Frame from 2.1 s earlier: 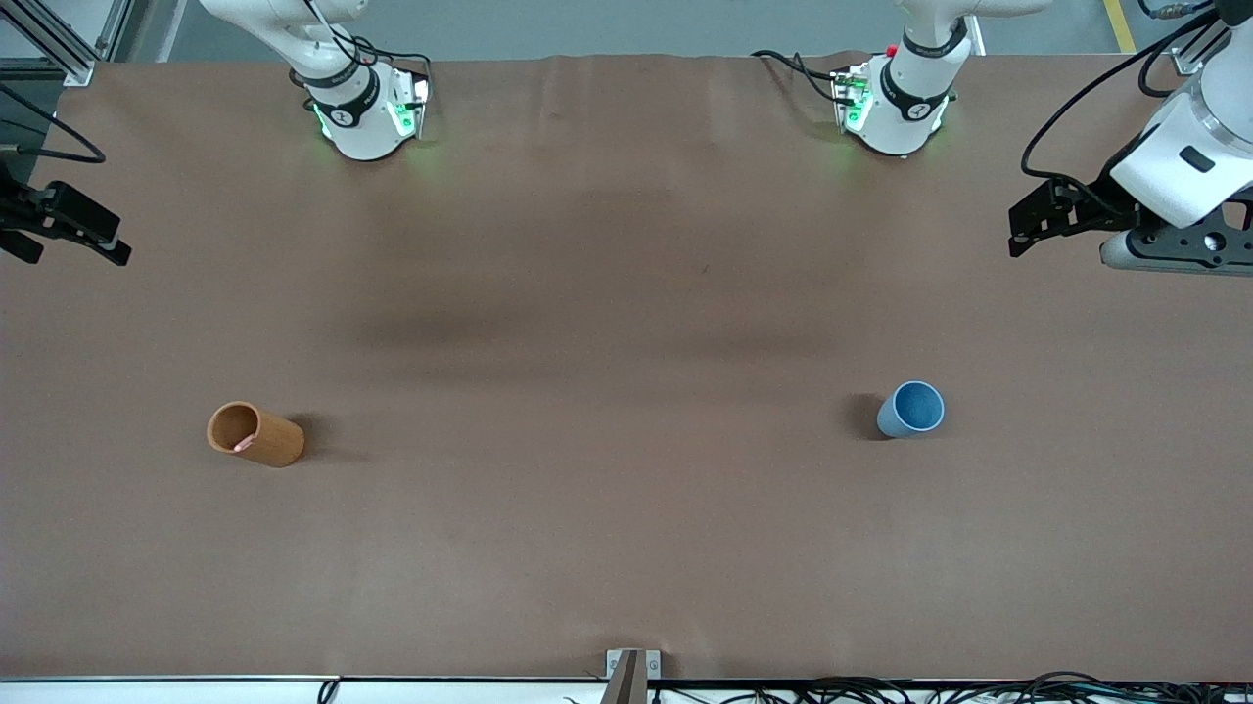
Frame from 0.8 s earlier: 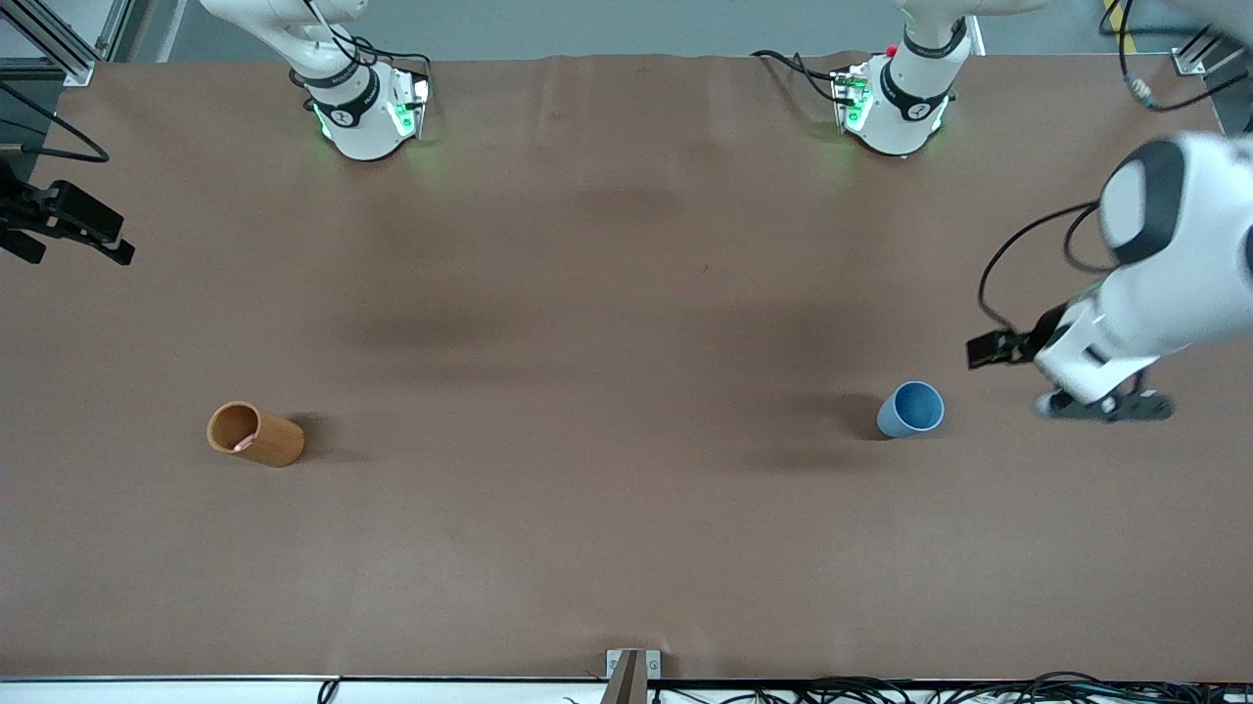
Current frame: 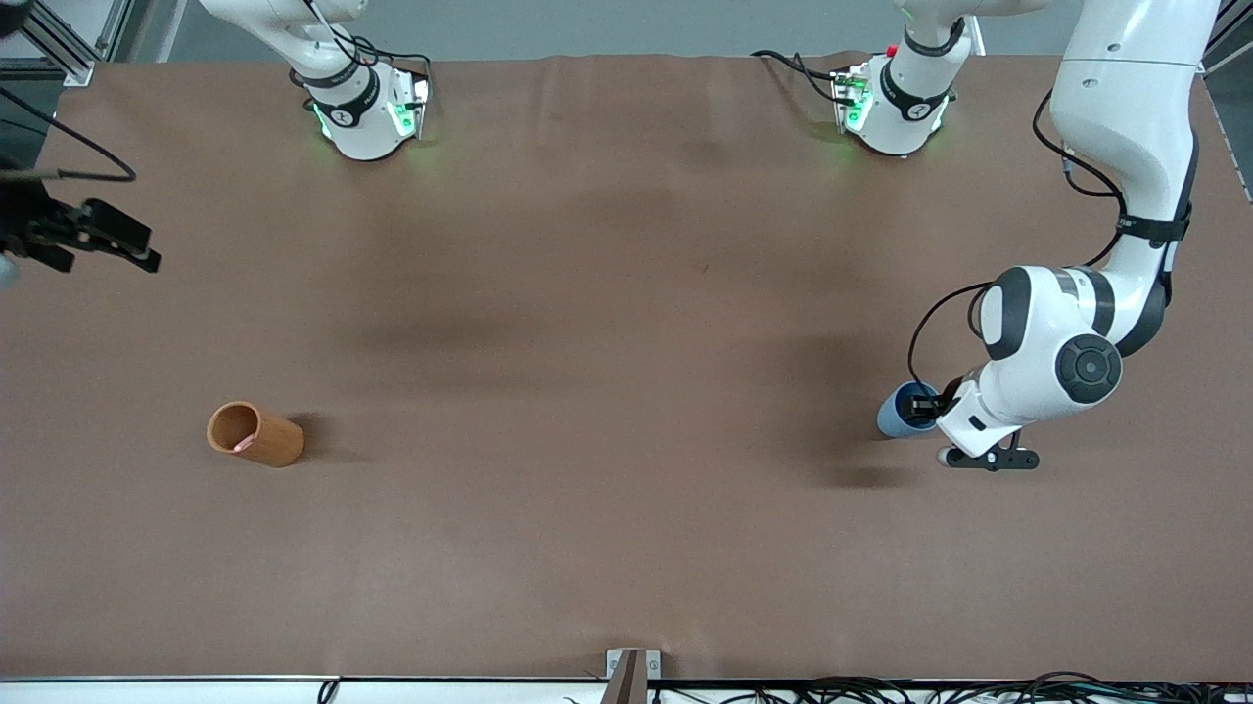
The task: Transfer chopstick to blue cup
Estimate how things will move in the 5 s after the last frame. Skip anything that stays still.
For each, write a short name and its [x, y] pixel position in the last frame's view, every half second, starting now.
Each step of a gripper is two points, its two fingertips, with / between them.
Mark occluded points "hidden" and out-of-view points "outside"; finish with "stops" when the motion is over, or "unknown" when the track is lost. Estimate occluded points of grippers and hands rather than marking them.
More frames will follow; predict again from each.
blue cup: [910, 411] [903, 417] [845, 416] [732, 394] [680, 391] [646, 390] stops
pink chopstick: [254, 442] [254, 442] [254, 442] hidden hidden hidden hidden [223, 411] [267, 391] [422, 377] [519, 377]
robot's left gripper: [906, 416]/[945, 417] [925, 422]/[928, 422] [868, 422]/[871, 422] [724, 378]/[727, 376] [667, 372]/[669, 370] [664, 385]/[667, 384] [656, 398]/[683, 386] [788, 379]/[854, 364] [985, 334]/[1063, 339] [1027, 245]/[1113, 254] [1023, 248]/[1107, 257]
robot's right gripper: [76, 266]/[155, 266] [120, 389]/[191, 389] [153, 456]/[213, 456] [202, 457]/[252, 457] [221, 453]/[248, 452] [223, 449]/[230, 448] [218, 449]/[225, 448] [145, 411]/[154, 411] [190, 385]/[199, 385] [414, 341]/[422, 340] [561, 340]/[569, 339]

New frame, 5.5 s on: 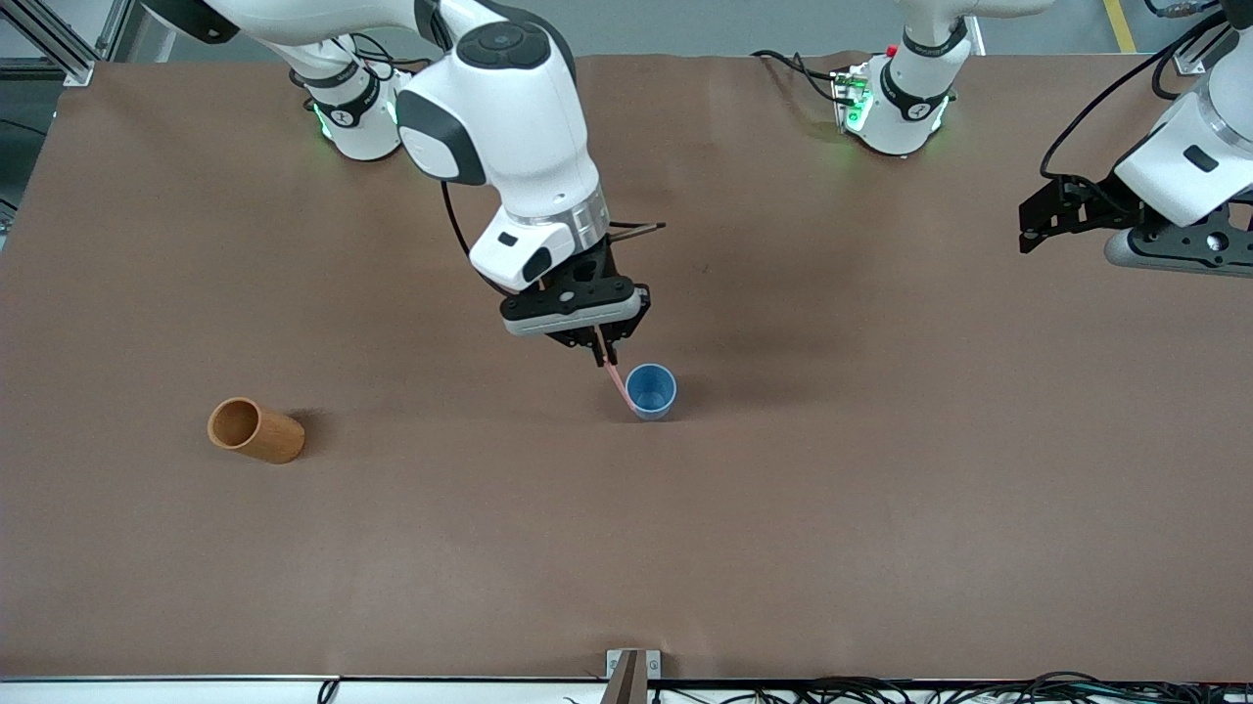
pink chopstick: [615, 377] [631, 375] [647, 373] [652, 379] [643, 395] [636, 407] stops
robot's right gripper: [603, 361]/[611, 359] [619, 348]/[626, 347] [636, 361]/[642, 359] [646, 360]/[652, 358] [634, 366]/[660, 357] [600, 379]/[662, 360] [501, 358]/[575, 354] [241, 341]/[325, 345] [67, 265]/[156, 276] [4, 194]/[93, 203] outside/[73, 205]

